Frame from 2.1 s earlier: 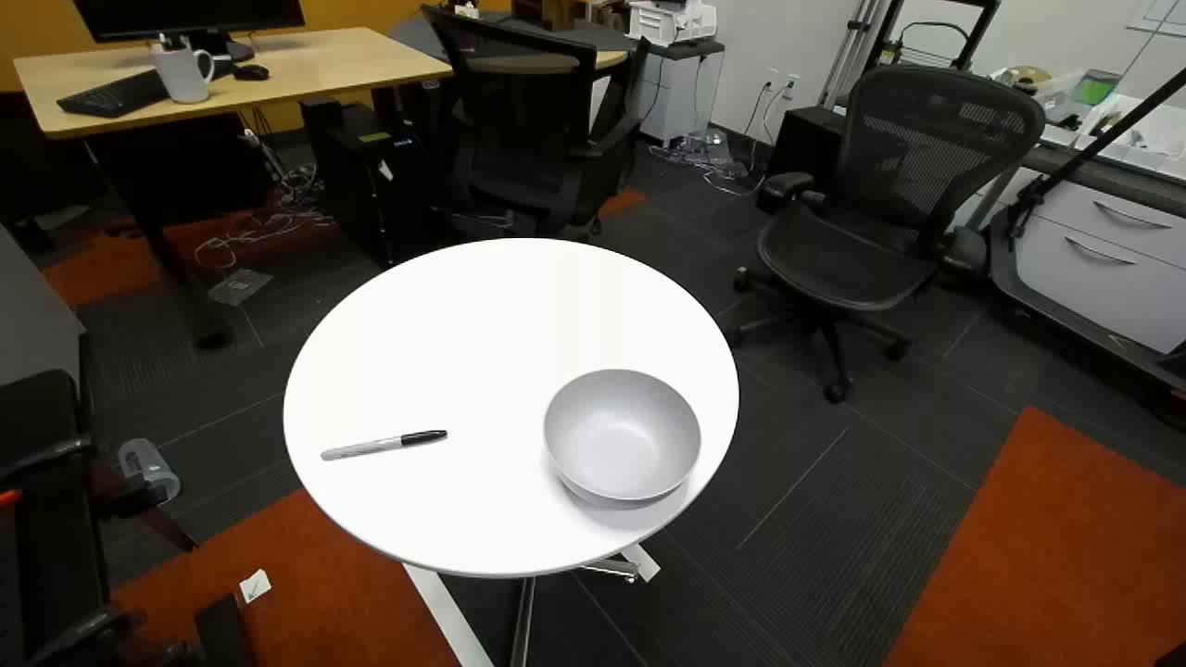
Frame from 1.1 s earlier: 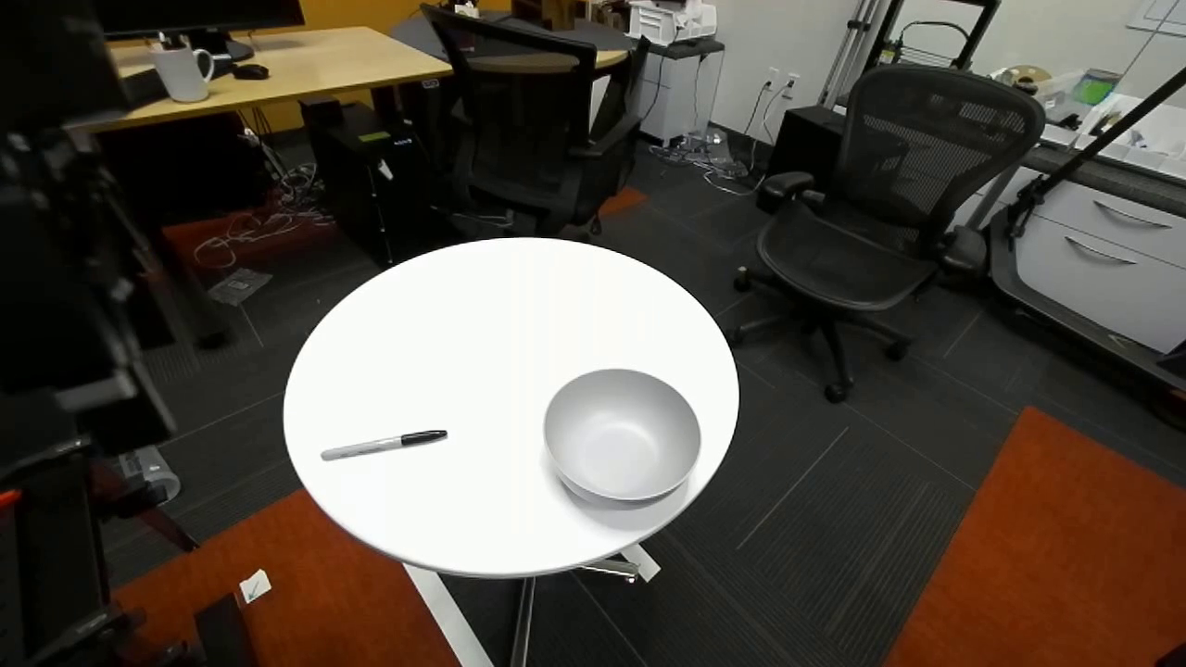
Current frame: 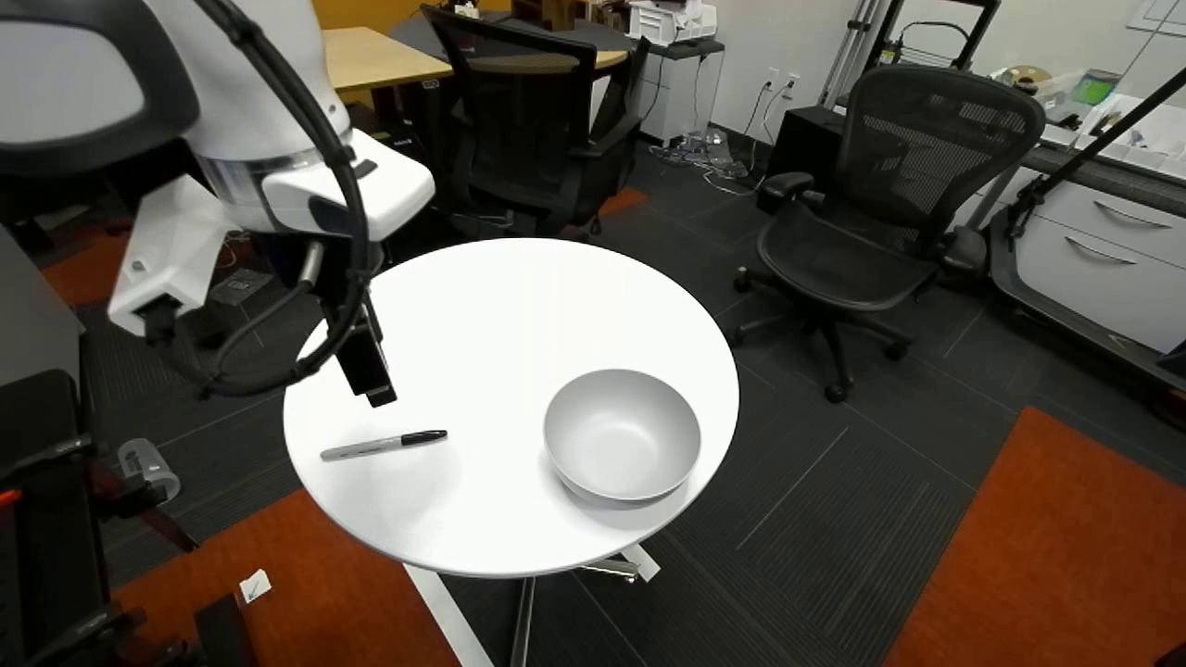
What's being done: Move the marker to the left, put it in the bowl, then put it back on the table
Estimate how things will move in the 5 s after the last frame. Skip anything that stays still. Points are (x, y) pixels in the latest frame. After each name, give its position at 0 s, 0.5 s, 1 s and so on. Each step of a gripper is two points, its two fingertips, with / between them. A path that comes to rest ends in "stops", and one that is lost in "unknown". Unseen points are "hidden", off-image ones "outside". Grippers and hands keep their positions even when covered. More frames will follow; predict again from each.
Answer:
grey marker with black cap: (385, 445) (385, 445) (385, 445) (385, 445) (393, 438) (410, 392) (431, 308) (435, 280) (437, 276) (444, 290) (445, 291)
gripper: (389, 396)/(371, 335) (407, 425)/(395, 365) (420, 455)/(407, 397) (423, 459)/(415, 419) (424, 445)/(423, 436) (463, 382)/(460, 375) (470, 296)/(466, 290) (465, 272)/(461, 267) (464, 267)/(459, 263) (475, 268)/(452, 250) (483, 236)/(438, 219)

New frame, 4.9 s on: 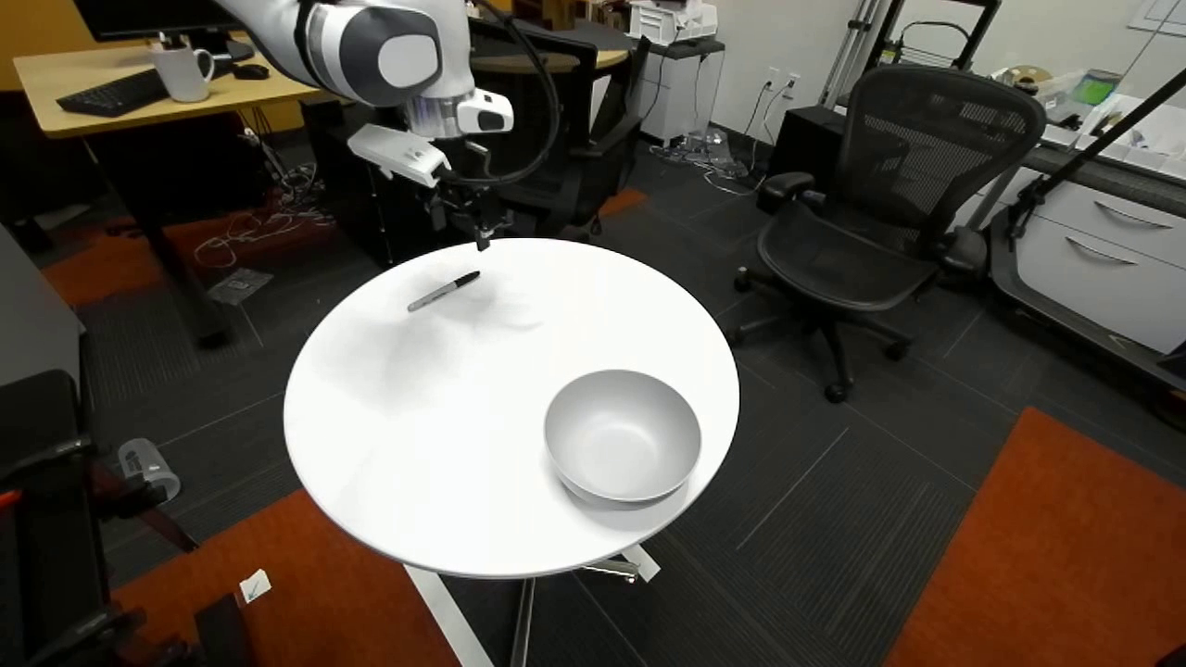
grey marker with black cap: (445, 291) (445, 291) (445, 291) (445, 291) (445, 291) (445, 291) (445, 292) (449, 297) (468, 298) (538, 267) (621, 305)
gripper: (484, 246)/(442, 227) (476, 228)/(426, 213) (471, 242)/(421, 228) (476, 256)/(427, 243) (482, 274)/(433, 262) (482, 284)/(434, 272) (482, 291)/(435, 280) (473, 294)/(452, 289) (477, 294)/(469, 292) (555, 260)/(546, 258) (646, 293)/(637, 289)

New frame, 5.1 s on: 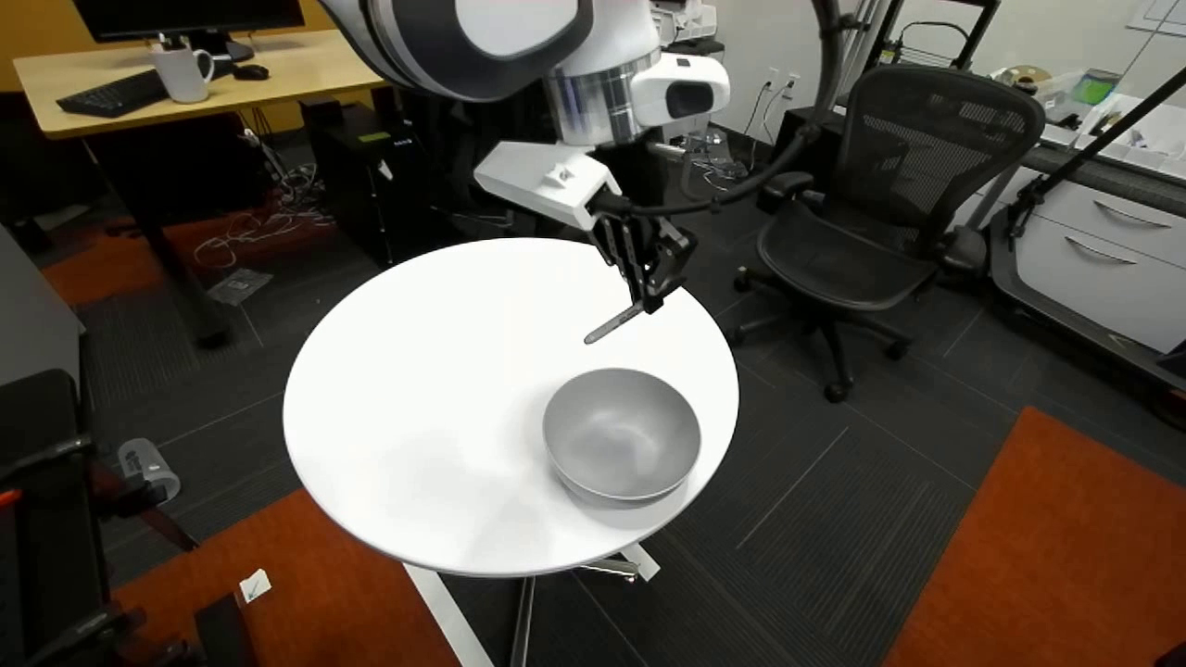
grey marker with black cap: (632, 311) (623, 370) (613, 429) (610, 452) (610, 452) (610, 452) (610, 452) (610, 452) (610, 452) (617, 456) (626, 444)
gripper: (653, 305)/(644, 300) (667, 377)/(656, 369) (689, 383)/(648, 353) (691, 381)/(634, 344) (685, 381)/(616, 354) (682, 385)/(613, 357) (668, 422)/(603, 392) (668, 443)/(603, 411) (661, 457)/(606, 428) (644, 456)/(626, 446) (650, 442)/(640, 436)

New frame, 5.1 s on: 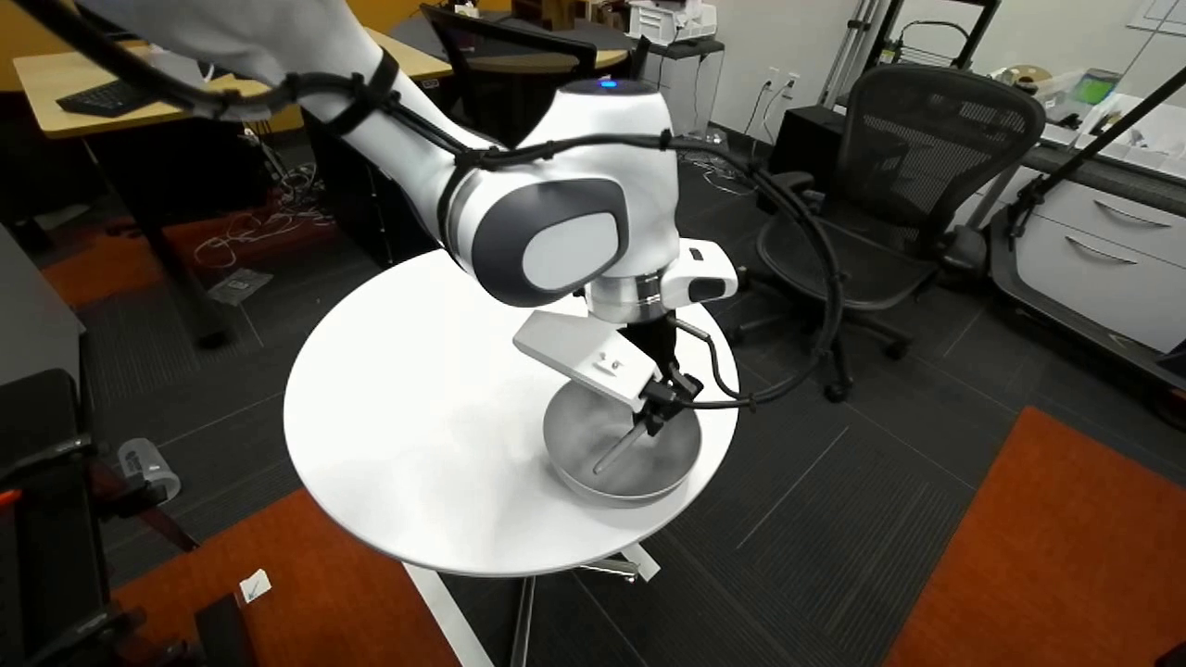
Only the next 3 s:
grey marker with black cap: (628, 439) (621, 354) (561, 307) (499, 330) (487, 374) (501, 386) (515, 398)
gripper: (655, 429)/(645, 423) (663, 332)/(653, 329) (585, 279)/(576, 277) (510, 314)/(500, 314) (494, 363)/(483, 365) (508, 368)/(475, 378) (529, 347)/(464, 368)

